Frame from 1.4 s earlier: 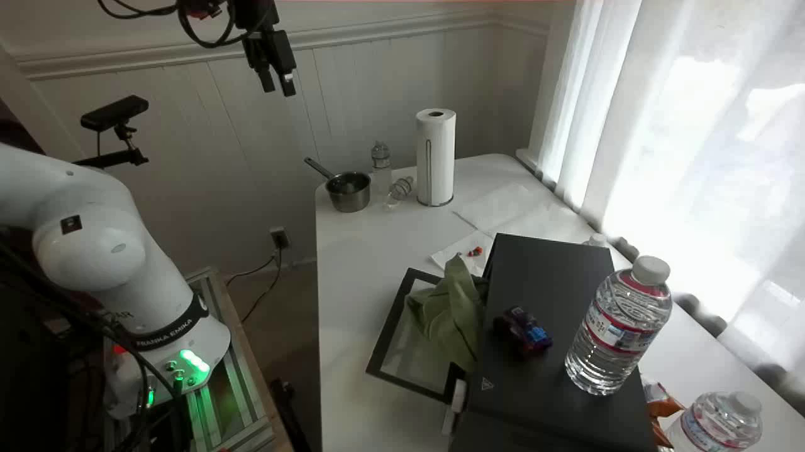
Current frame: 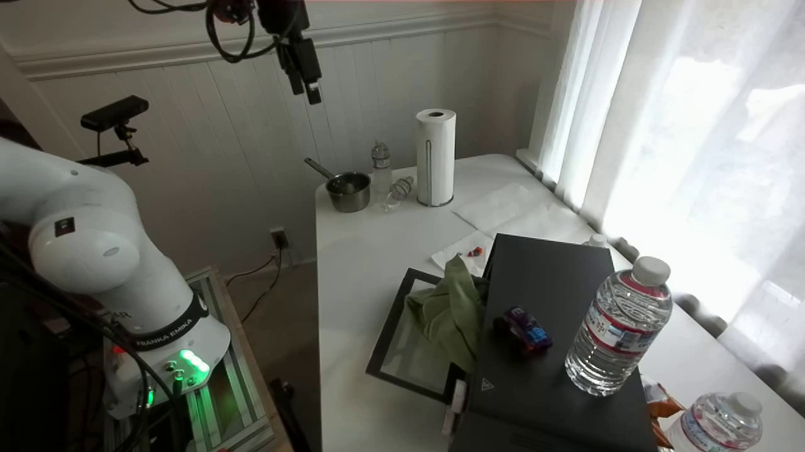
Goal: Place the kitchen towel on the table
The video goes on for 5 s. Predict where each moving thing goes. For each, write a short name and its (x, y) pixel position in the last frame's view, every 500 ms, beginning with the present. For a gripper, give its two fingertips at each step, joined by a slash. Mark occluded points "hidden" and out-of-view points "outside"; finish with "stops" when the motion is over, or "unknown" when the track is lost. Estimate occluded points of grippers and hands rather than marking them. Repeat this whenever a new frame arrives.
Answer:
green kitchen towel: (452, 313) (452, 313) (452, 313) (452, 313) (452, 313) (452, 313) (453, 314) (455, 315) (455, 320) (448, 310) (440, 299)
gripper: (316, 102)/(301, 94) (373, 149)/(369, 128) (404, 209)/(412, 185) (411, 230)/(421, 206) (410, 253)/(420, 229) (425, 291)/(436, 265) (441, 302)/(450, 273) (455, 307)/(463, 275) (465, 320)/(470, 297) (456, 316)/(458, 310) (438, 303)/(439, 300)

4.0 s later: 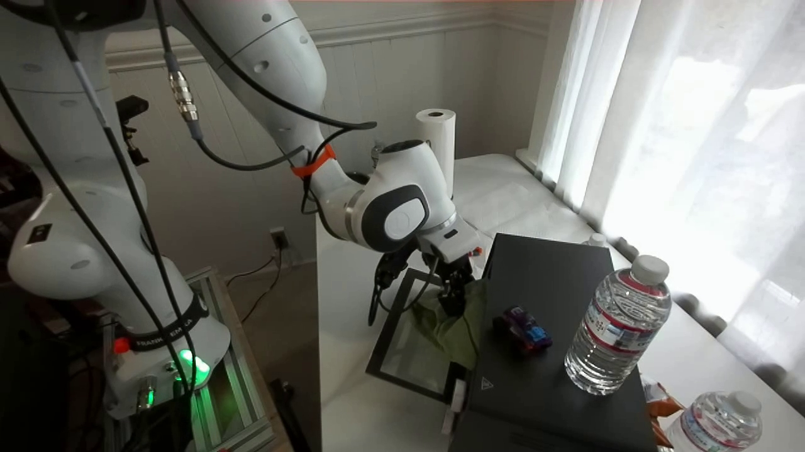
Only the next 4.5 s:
green kitchen towel: (455, 320) (448, 310) (440, 299) (432, 275) (415, 229) (387, 220) (371, 242) (361, 256) stops
gripper: (465, 320)/(470, 297) (456, 316)/(458, 310) (438, 303)/(439, 300) (419, 261)/(419, 258) (403, 209)/(401, 206) (364, 218)/(361, 216) (338, 239)/(332, 237) (339, 242)/(329, 236) (340, 243)/(319, 231) (341, 248)/(324, 229)

